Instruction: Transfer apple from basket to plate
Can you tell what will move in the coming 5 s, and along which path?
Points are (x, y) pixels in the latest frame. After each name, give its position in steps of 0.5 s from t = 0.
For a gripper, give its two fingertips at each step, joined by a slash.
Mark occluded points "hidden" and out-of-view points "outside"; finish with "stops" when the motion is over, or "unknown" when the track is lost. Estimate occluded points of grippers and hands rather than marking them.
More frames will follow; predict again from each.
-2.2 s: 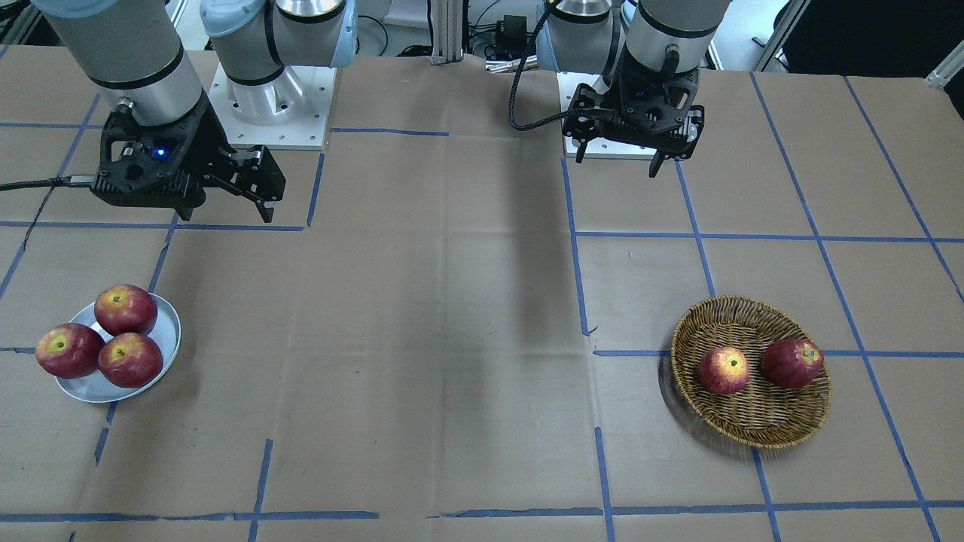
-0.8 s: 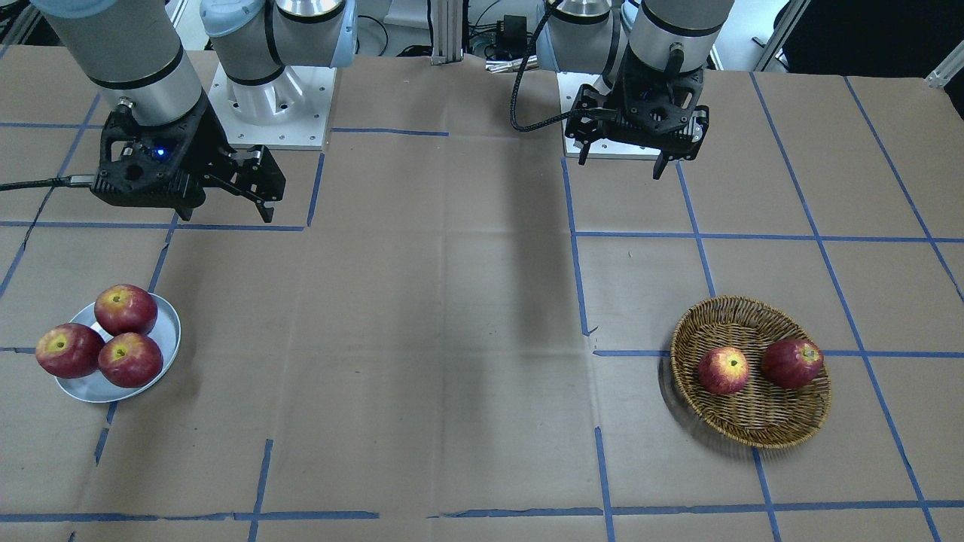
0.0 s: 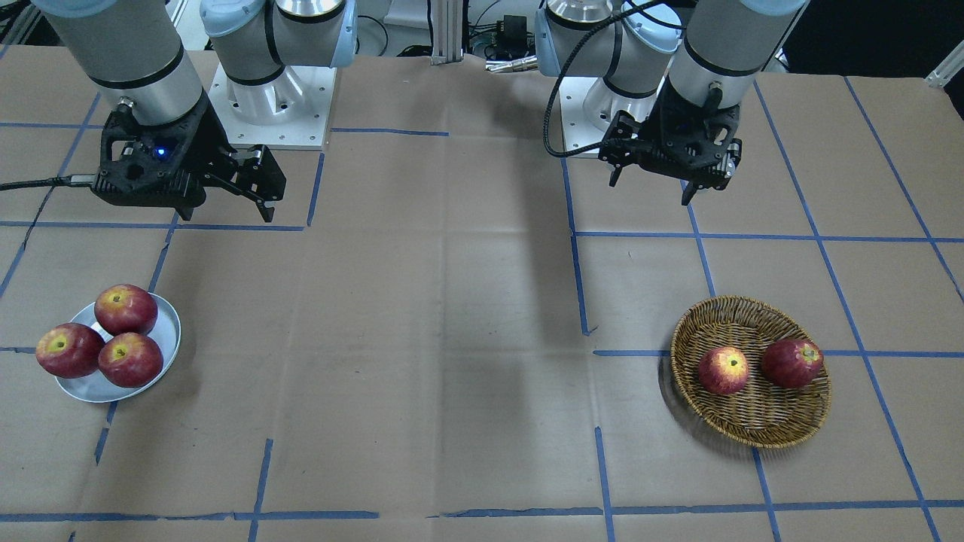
red-yellow apple: (725, 369) (725, 369) (725, 369) (725, 369) (725, 369) (692, 361) (652, 352) (612, 343) (542, 343) (463, 346) (445, 350)
robot's left gripper: (672, 194)/(607, 177) (718, 261)/(656, 243) (756, 340)/(698, 324) (758, 377)/(702, 358) (748, 386)/(695, 366) (736, 385)/(702, 372) (739, 379)/(707, 368) (667, 362)/(632, 354) (540, 348)/(507, 342) (467, 351)/(436, 345) (457, 358)/(427, 352)

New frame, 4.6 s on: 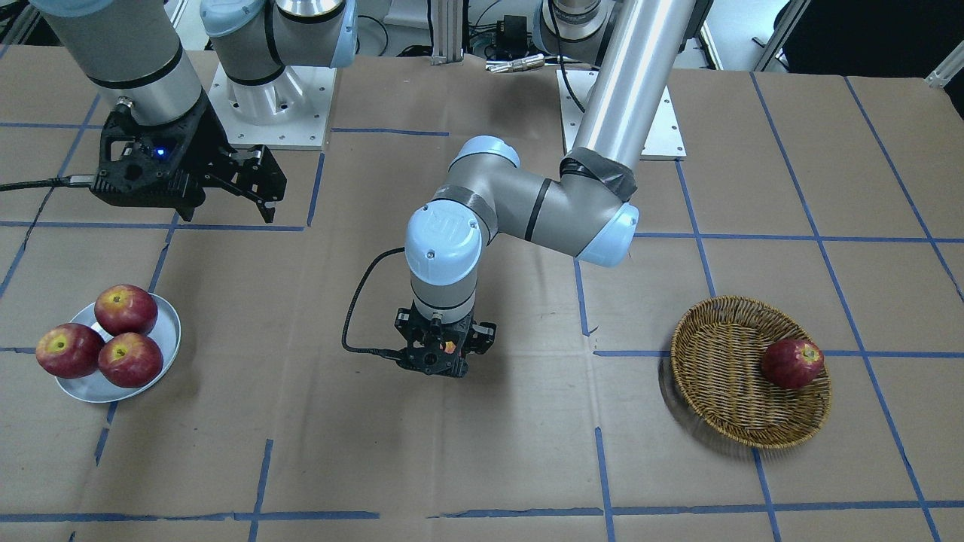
robot's left gripper: (464, 352)/(433, 347) (457, 358)/(426, 353) (466, 357)/(416, 349) (492, 329)/(433, 319) (600, 246)/(532, 233) (665, 190)/(594, 175) (674, 187)/(603, 172) stops
robot's right gripper: (269, 216)/(195, 215) (269, 216)/(195, 215) (269, 216)/(195, 215) (268, 217)/(194, 215) (267, 217)/(192, 215) (306, 234)/(231, 231) (413, 277)/(342, 273) (479, 323)/(416, 319) (471, 343)/(413, 339) (468, 349)/(413, 346) (464, 354)/(421, 351)

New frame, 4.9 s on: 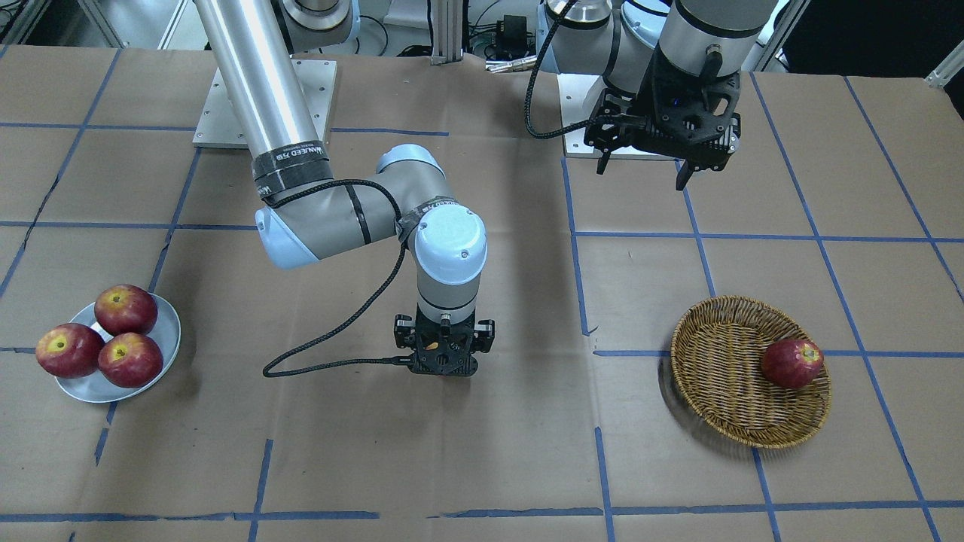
red-yellow apple: hidden hidden (368, 348) (185, 330) (99, 325) (80, 320) (78, 320) (83, 321) stops
robot's right gripper: (466, 353)/(418, 350) (456, 357)/(423, 355) (383, 341)/(347, 339) (199, 327)/(156, 329) (97, 319)/(54, 324) (94, 321)/(55, 326) (109, 318)/(72, 323) (107, 324)/(64, 329) (98, 311)/(28, 318) (120, 269)/(45, 276) (210, 212)/(134, 212)

